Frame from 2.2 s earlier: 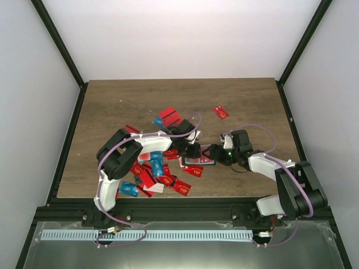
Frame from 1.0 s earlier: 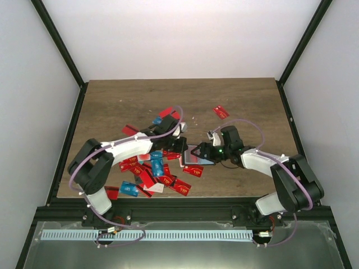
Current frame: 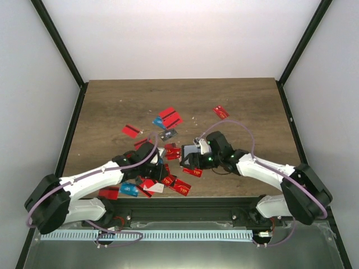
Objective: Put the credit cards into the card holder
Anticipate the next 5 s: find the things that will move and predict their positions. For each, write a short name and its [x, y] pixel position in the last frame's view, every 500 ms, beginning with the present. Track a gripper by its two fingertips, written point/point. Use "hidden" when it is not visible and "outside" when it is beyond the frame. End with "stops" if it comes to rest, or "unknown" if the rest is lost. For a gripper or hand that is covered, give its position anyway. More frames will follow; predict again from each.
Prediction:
red VIP card: [167, 179] [167, 179] [167, 180] [168, 181] [169, 182] [174, 192] [175, 194] stops
blue VIP card: [158, 168] [158, 168] [160, 170] [162, 172] [164, 174] [173, 183] [176, 185] [177, 182] stops
robot's left gripper: [165, 174]/[168, 174] [150, 181]/[157, 181] [145, 171]/[152, 169] [151, 166]/[158, 165] [159, 171]/[165, 170] [172, 182]/[178, 181] [175, 177]/[180, 178] [171, 184]/[173, 184] stops
robot's right gripper: [180, 164]/[190, 164] [167, 178]/[178, 175] [157, 168]/[168, 167] [153, 165]/[164, 166] [157, 171]/[166, 173] [168, 181]/[178, 183] [172, 180]/[181, 181] [177, 202]/[186, 203] [178, 202]/[185, 203] [177, 200]/[181, 201] [179, 199]/[179, 199]

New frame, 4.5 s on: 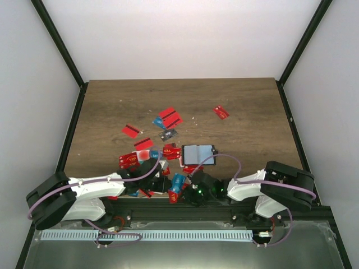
red VIP card: [174, 194] [176, 194] [189, 179] [196, 154] [201, 149] [203, 151] [203, 152] [202, 153] [200, 155] stops
robot's left gripper: [170, 186]/[172, 186] [169, 185]/[171, 185] [169, 175]/[173, 175] [168, 156]/[175, 156] [175, 153]/[179, 153] [176, 160]/[179, 160] [178, 160]/[180, 160] stops
robot's right gripper: [177, 200]/[181, 201] [180, 200]/[180, 200] [195, 187]/[195, 187] [198, 161]/[198, 161] [204, 157]/[204, 157] [206, 159]/[206, 159] [205, 159]/[205, 159] [205, 158]/[205, 158] [203, 161]/[203, 161] [202, 164]/[202, 164] [205, 163]/[205, 163]

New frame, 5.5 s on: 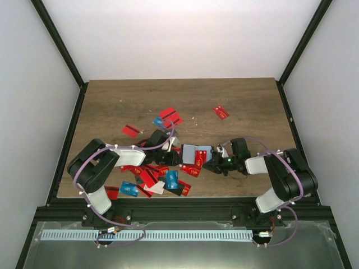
red VIP card: [200, 159] [198, 157] [196, 155] [194, 153] stops
robot's left gripper: [180, 161]/[182, 161] [180, 161]/[182, 161] [181, 161]/[183, 161] [181, 161]/[183, 161] [181, 161]/[183, 161] [181, 161]/[183, 161] [181, 161]/[183, 161] [181, 161]/[182, 161] [179, 160]/[181, 160] [175, 158]/[177, 158] [174, 158]/[176, 158]
robot's right gripper: [203, 166]/[204, 166] [202, 164]/[202, 164] [200, 160]/[200, 161] [197, 160]/[197, 160] [195, 159]/[195, 159] [192, 160]/[192, 160] [192, 161]/[193, 162] [189, 156]/[195, 161] [189, 154]/[199, 159] [189, 154]/[199, 157] [188, 149]/[199, 152]

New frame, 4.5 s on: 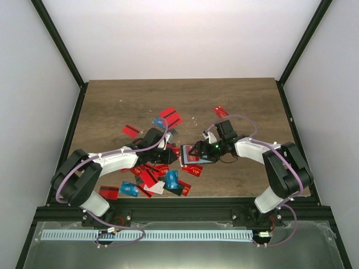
blue VIP card: [172, 179] [172, 179] [172, 179] [172, 179] [172, 181] [172, 182] [170, 186] [167, 191] stops
robot's left gripper: [175, 158]/[177, 158] [174, 158]/[176, 158] [179, 157]/[180, 157] [180, 157]/[182, 157] [176, 155]/[178, 156] [169, 169]/[172, 170] [176, 177]/[179, 178] [170, 176]/[174, 177] [156, 181]/[160, 181] [159, 184]/[163, 184] [162, 189]/[165, 189]
robot's right gripper: [189, 154]/[199, 157] [188, 149]/[199, 152] [185, 149]/[196, 152] [182, 151]/[194, 153] [185, 149]/[197, 151] [187, 174]/[199, 175] [187, 189]/[199, 191] [176, 197]/[187, 199] [167, 199]/[177, 203] [165, 197]/[171, 201] [165, 197]/[168, 199]

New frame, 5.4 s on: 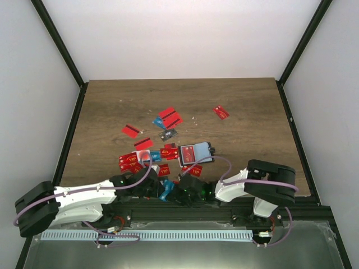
blue VIP card: [167, 190] [167, 181] [178, 162] [183, 151] [182, 152] [185, 149] [190, 145] [191, 146] [193, 146] [195, 146] [195, 149]
robot's left gripper: [161, 190]/[165, 190] [159, 174]/[164, 174] [165, 147]/[170, 148] [176, 148]/[178, 150] [179, 152]/[179, 153] [182, 149]/[182, 149] [187, 144]/[187, 144] [190, 142]/[190, 142] [191, 143]/[191, 143] [192, 146]/[192, 146] [192, 148]/[192, 148]
robot's right gripper: [166, 197]/[166, 197] [167, 185]/[167, 185] [188, 157]/[188, 157] [187, 160]/[187, 160] [186, 161]/[186, 161] [195, 142]/[201, 142] [207, 146]/[216, 149] [208, 153]/[217, 156] [206, 155]/[213, 157] stops

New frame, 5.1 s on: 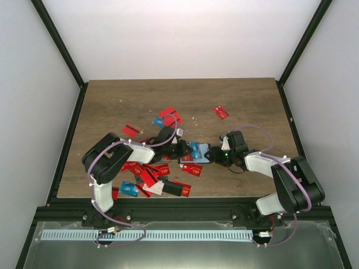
robot's left gripper: [192, 150]/[192, 150] [196, 151]/[196, 151] [195, 152]/[195, 152] [196, 153]/[196, 153] [198, 153]/[198, 153] [198, 154]/[200, 153] [194, 156]/[200, 155] [188, 155]/[192, 155] stops
robot's right gripper: [205, 155]/[212, 158] [204, 155]/[212, 158] [204, 154]/[211, 157] [203, 153]/[211, 156] [203, 153]/[210, 156] [203, 153]/[211, 156] [205, 153]/[213, 156] [200, 150]/[208, 152] [197, 153]/[204, 156] stops

